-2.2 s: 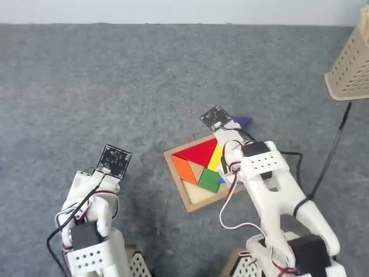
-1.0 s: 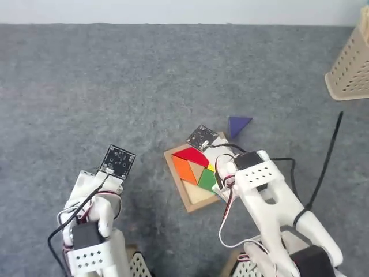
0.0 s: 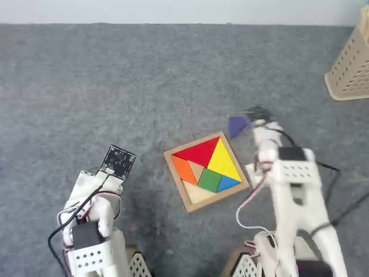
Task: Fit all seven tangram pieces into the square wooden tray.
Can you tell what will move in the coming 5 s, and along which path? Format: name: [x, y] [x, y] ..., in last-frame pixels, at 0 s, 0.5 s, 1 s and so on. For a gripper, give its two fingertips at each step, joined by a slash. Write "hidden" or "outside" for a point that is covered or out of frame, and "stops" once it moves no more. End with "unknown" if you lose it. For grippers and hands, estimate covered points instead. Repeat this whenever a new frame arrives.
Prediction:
purple triangle: [238, 125] [238, 125] [238, 125] [238, 125] [238, 125] [238, 125] [238, 125] [236, 125] [221, 123] [183, 118] [148, 116]
square wooden tray: [206, 172] [206, 172] [206, 172] [206, 172] [206, 172] [206, 172] [206, 172] [206, 172] [204, 173] [196, 176] [196, 176]
orange parallelogram: [184, 170] [184, 170] [184, 170] [184, 170] [184, 170] [184, 170] [184, 170] [184, 170] [182, 173] [177, 184] [177, 184]
small blue triangle: [227, 183] [227, 183] [227, 183] [227, 183] [227, 183] [227, 183] [227, 183] [227, 183] [225, 181] [221, 177] [221, 177]
large red triangle: [199, 153] [199, 153] [199, 153] [199, 153] [199, 153] [199, 153] [199, 153] [199, 153] [195, 155] [183, 162] [183, 162]
large yellow triangle: [223, 163] [223, 163] [223, 163] [223, 163] [223, 163] [223, 163] [223, 163] [223, 163] [219, 162] [208, 159] [208, 159]
left gripper: [105, 185]/[101, 183] [109, 174]/[104, 171] [183, 128]/[178, 125] [238, 125]/[232, 122] [242, 122]/[236, 120] [240, 125]/[235, 122] [240, 125]/[235, 122] [239, 125]/[233, 122] [225, 122]/[219, 119] [190, 117]/[184, 115] [155, 116]/[149, 114]
right gripper: [260, 168]/[266, 166] [278, 190]/[284, 189] [287, 194]/[292, 194] stops

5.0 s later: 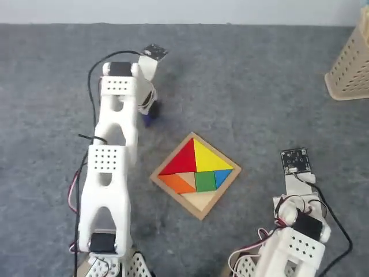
purple triangle: [148, 116] [140, 141] [140, 140] hidden hidden [140, 140] [140, 140] hidden hidden hidden hidden
square wooden tray: [196, 176] [196, 176] [196, 176] [196, 176] [198, 175] [199, 174] [199, 162] stops
orange parallelogram: [177, 184] [177, 184] [177, 184] [177, 183] [179, 182] [181, 181] [179, 166] [179, 163] stops
small blue triangle: [221, 177] [221, 177] [221, 177] [222, 177] [223, 177] [225, 177] [222, 168] stops
large red triangle: [183, 162] [183, 162] [183, 162] [183, 161] [186, 160] [188, 159] [188, 145] stops
large yellow triangle: [208, 159] [208, 159] [208, 159] [208, 159] [210, 159] [212, 159] [213, 149] stops
green square: [205, 181] [205, 181] [205, 181] [205, 181] [207, 181] [209, 181] [205, 168] stops
left gripper: [155, 116]/[149, 114] [145, 142]/[140, 139] [145, 143]/[140, 141] [163, 159]/[157, 156] [163, 170]/[157, 167] [163, 177]/[157, 174] [151, 140]/[146, 138] [161, 149]/[157, 147] [174, 166]/[170, 163] [174, 166]/[170, 162] [174, 158]/[169, 155]

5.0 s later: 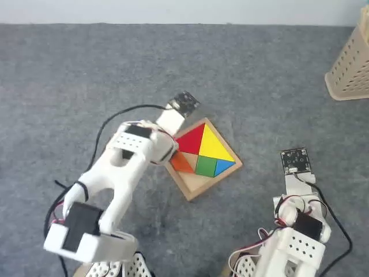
purple triangle: hidden hidden [140, 140] [140, 141] [140, 141] [141, 142] [139, 145] [133, 154] [134, 157] [136, 160] [144, 163]
left gripper: [174, 158]/[169, 155] [152, 146]/[146, 143] [140, 139]/[134, 137] [144, 141]/[135, 138] [146, 140]/[133, 136] [148, 140]/[130, 134] [148, 143]/[129, 136] [136, 138]/[123, 135] [139, 148]/[125, 143] [142, 157]/[127, 152] [151, 164]/[137, 158]

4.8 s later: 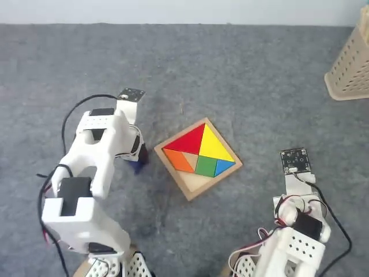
purple triangle: [137, 162] [156, 164] [176, 167] [189, 167] [193, 163] [199, 163] [200, 163] [198, 161] [190, 156] [183, 152] [184, 152]
left gripper: [144, 162]/[129, 157] [163, 166]/[149, 160] [183, 169]/[169, 163] [196, 169]/[182, 162] [201, 161]/[186, 156] [212, 152]/[193, 148] [212, 158]/[196, 150] [208, 159]/[193, 150] [197, 153]/[184, 146] [187, 152]/[175, 145] [185, 164]/[177, 158]

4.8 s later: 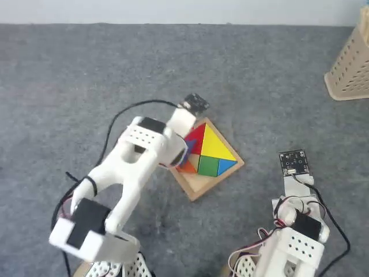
purple triangle: [184, 152] hidden [201, 158] [204, 157] [204, 157] [202, 161] [200, 167] [199, 172] [198, 177] [198, 182] [196, 182]
left gripper: [181, 162]/[172, 155] [191, 168]/[184, 162] [209, 162]/[204, 158] [207, 155]/[201, 151] [205, 153]/[200, 150] [206, 158]/[200, 154] [207, 163]/[202, 159] [206, 168]/[201, 165] [202, 175]/[197, 171] [197, 181]/[193, 178] [201, 183]/[196, 179]

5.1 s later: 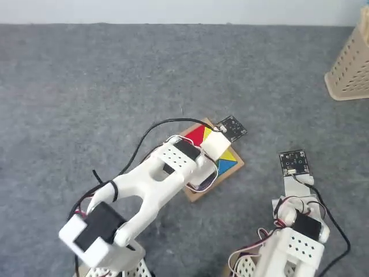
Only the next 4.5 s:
left gripper: [201, 183]/[197, 179] [197, 176]/[193, 172] [194, 169]/[189, 165] [191, 165]/[187, 161] [193, 167]/[189, 163] [177, 170]/[172, 167] [149, 177]/[144, 174] [127, 175]/[122, 174] [113, 178]/[108, 177] [101, 181]/[96, 181]

